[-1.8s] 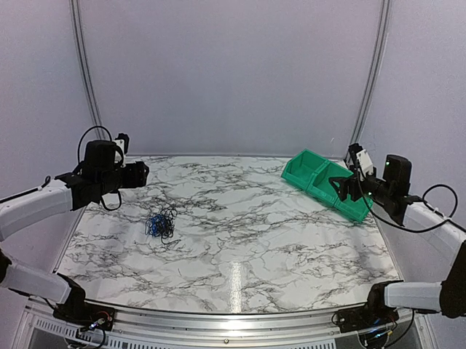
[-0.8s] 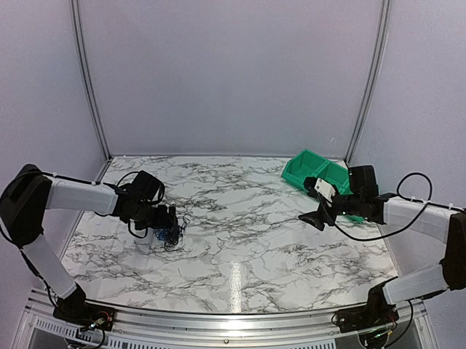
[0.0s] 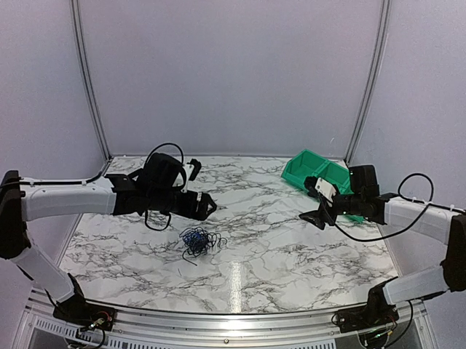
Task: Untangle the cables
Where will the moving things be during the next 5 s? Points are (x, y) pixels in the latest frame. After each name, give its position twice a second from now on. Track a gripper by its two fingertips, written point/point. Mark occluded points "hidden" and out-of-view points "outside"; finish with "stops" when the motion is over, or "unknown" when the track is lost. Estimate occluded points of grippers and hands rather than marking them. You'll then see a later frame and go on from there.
tangled dark cable bundle: (201, 242) (201, 242) (201, 242) (201, 242) (201, 242) (201, 242) (202, 241) (203, 241) (219, 241) (215, 206) (203, 203)
thin blue cable: (196, 238) (196, 238) (196, 238) (196, 238) (196, 238) (196, 238) (197, 233) (198, 233) (203, 209) (207, 169) (201, 185)
thin black cable: (200, 243) (200, 243) (200, 243) (200, 243) (200, 243) (200, 243) (202, 242) (203, 242) (218, 241) (215, 206) (203, 203)
thin blue cable: (197, 240) (197, 240) (197, 240) (197, 240) (197, 240) (197, 240) (199, 240) (200, 240) (213, 239) (213, 203) (202, 203)
robot's left gripper: (190, 202)/(215, 208) (170, 186)/(194, 190) (152, 233)/(170, 233) (154, 241)/(171, 237) (157, 241)/(173, 238) (161, 241)/(176, 237) (168, 224)/(181, 218) (185, 228)/(197, 222) (203, 233)/(208, 230) (194, 232)/(203, 228) (172, 198)/(184, 198)
robot's right gripper: (300, 216)/(308, 195) (253, 194)/(257, 180) (202, 212)/(204, 204) (195, 231)/(198, 222) (190, 229)/(192, 224) (191, 229)/(191, 229) (189, 214)/(190, 213) (190, 214)/(190, 213) (194, 171)/(194, 171) (206, 126)/(206, 125) (205, 159)/(205, 158)

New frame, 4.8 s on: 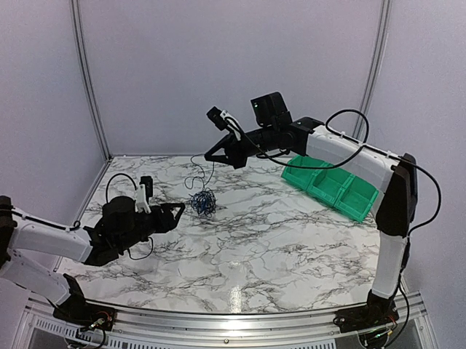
tangled dark cable bundle: (203, 203) (203, 203) (203, 203) (203, 203) (203, 203) (203, 203) (204, 207) (214, 229) (225, 246) (221, 234) (223, 230)
thin blue cable: (202, 185) (201, 185) (200, 187) (200, 187) (200, 187) (199, 187) (200, 190) (204, 185) (212, 187) (209, 201) (211, 198)
thin black cable: (203, 203) (203, 203) (203, 203) (203, 203) (203, 203) (203, 203) (204, 207) (214, 229) (225, 246) (220, 235) (222, 229)
thin blue cable: (202, 203) (202, 203) (202, 203) (202, 203) (202, 203) (202, 203) (203, 207) (213, 225) (226, 237) (217, 229) (219, 226)
robot's left gripper: (172, 208)/(184, 206) (182, 188)/(195, 188) (182, 183)/(191, 181) (180, 185)/(188, 184) (179, 189)/(187, 188) (178, 187)/(184, 185) (171, 183)/(174, 182) (180, 199)/(183, 196) (173, 209)/(181, 206) (191, 217)/(201, 219) (213, 212)/(219, 212)
robot's right gripper: (207, 157)/(207, 157) (203, 158)/(204, 158) (202, 164)/(202, 164) (202, 164)/(202, 164) (202, 164)/(202, 164) (201, 165)/(201, 164) (200, 167)/(200, 166) (203, 129)/(203, 129) (207, 139)/(207, 138) (208, 176)/(208, 176) (208, 165)/(208, 165)

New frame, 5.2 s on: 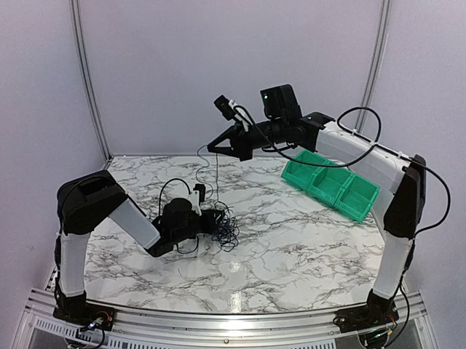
tangled dark cable bundle: (225, 230) (238, 230) stops
thin blue cable: (213, 193) (228, 131) (275, 99) (299, 106) (302, 124) (305, 137) (309, 131) (313, 122) (306, 150) (305, 162) (304, 168)
thin black cable: (224, 228) (236, 227) stops
thin blue cable: (221, 225) (233, 225) (233, 228) stops
robot's left gripper: (219, 214)/(224, 214) (233, 218)/(234, 218) (231, 222)/(232, 222) (212, 215)/(223, 216) (202, 186)/(217, 187) (204, 171)/(220, 174) (194, 181)/(208, 182) stops
robot's right gripper: (210, 148)/(210, 147) (236, 73)/(237, 73) (294, 50)/(294, 49) (315, 101)/(315, 101) (318, 105)/(318, 104) (314, 115)/(315, 115) (318, 109)/(318, 109) (322, 92)/(322, 92) (313, 123)/(313, 123) (312, 140)/(312, 140) (309, 158)/(309, 158)

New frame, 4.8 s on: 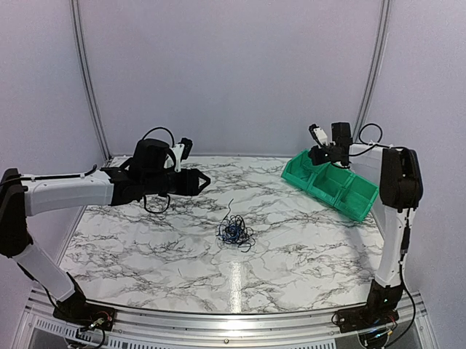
tangled dark cable bundle: (235, 232) (235, 232) (235, 232) (235, 232) (235, 232) (235, 232) (235, 232) (238, 231) (241, 230) (245, 228) (248, 226)
thin black cable: (233, 228) (233, 228) (233, 228) (233, 228) (233, 228) (233, 228) (233, 227) (235, 224) (239, 220) (242, 216) (254, 189)
thin blue cable: (232, 231) (232, 231) (232, 231) (232, 231) (232, 231) (232, 231) (232, 231) (235, 230) (238, 229) (242, 228) (246, 223)
robot's left gripper: (195, 180)/(209, 181) (196, 183)/(210, 184) (197, 186)/(211, 187) (198, 187)/(211, 191) (218, 223)/(226, 234) (200, 205)/(215, 213) (192, 197)/(208, 203) (210, 211)/(224, 219) (235, 212)/(248, 219) (241, 216)/(244, 217) (250, 197)/(250, 197)
robot's right gripper: (310, 155)/(310, 155) (308, 157)/(309, 157) (310, 142)/(318, 140) (295, 162)/(300, 159) (258, 213)/(261, 207) (225, 209)/(227, 204) (220, 211)/(220, 211) (235, 194)/(236, 194) (241, 195)/(241, 194) (241, 165)/(241, 165) (260, 103)/(260, 103)

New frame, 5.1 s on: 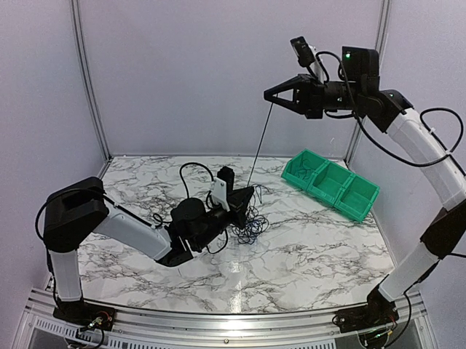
tangled dark cable bundle: (249, 225) (245, 230) (243, 232) stops
thin black cable: (256, 185) (262, 177) (280, 168) (298, 192) (316, 185) (339, 161) (335, 177) (334, 184) stops
thin blue cable: (247, 222) (242, 230) (241, 232) (238, 233) stops
robot's left gripper: (251, 192)/(251, 192) (249, 213)/(251, 214) (246, 220)/(247, 220) (225, 214)/(239, 223) (218, 176)/(239, 184) (208, 177)/(228, 183) (209, 183)/(228, 190) (211, 184)/(230, 191) stops
robot's right gripper: (266, 94)/(266, 94) (288, 80)/(287, 80) (295, 73)/(295, 73) (304, 153)/(304, 152) (332, 114)/(333, 114) (349, 98)/(349, 98) (336, 144)/(337, 144) (331, 164)/(332, 164) (328, 173)/(328, 173) (328, 176)/(334, 174) (335, 154)/(344, 151)

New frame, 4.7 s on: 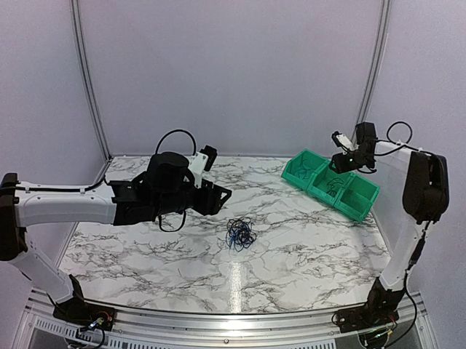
thin blue cable: (237, 234) (237, 234) (237, 234) (237, 234) (238, 230) (229, 227) (207, 210) (184, 179) (207, 199) (229, 218) (237, 220)
robot's left gripper: (212, 186)/(230, 194) (214, 190)/(232, 198) (228, 211)/(240, 218) (230, 229)/(239, 233) (234, 224)/(234, 224) (223, 226)/(223, 226) (202, 208)/(203, 208) (171, 171)/(172, 171) (208, 209)/(208, 209) (225, 215)/(225, 215) (233, 215)/(233, 215)
robot's right gripper: (330, 167)/(339, 165) (324, 159)/(331, 156) (279, 200)/(281, 195) (277, 213)/(278, 208) (268, 214)/(270, 204) (236, 224)/(239, 216) (239, 231)/(240, 230) (240, 229)/(242, 225) (251, 195)/(254, 184) (248, 213)/(248, 202) (245, 221)/(244, 214)

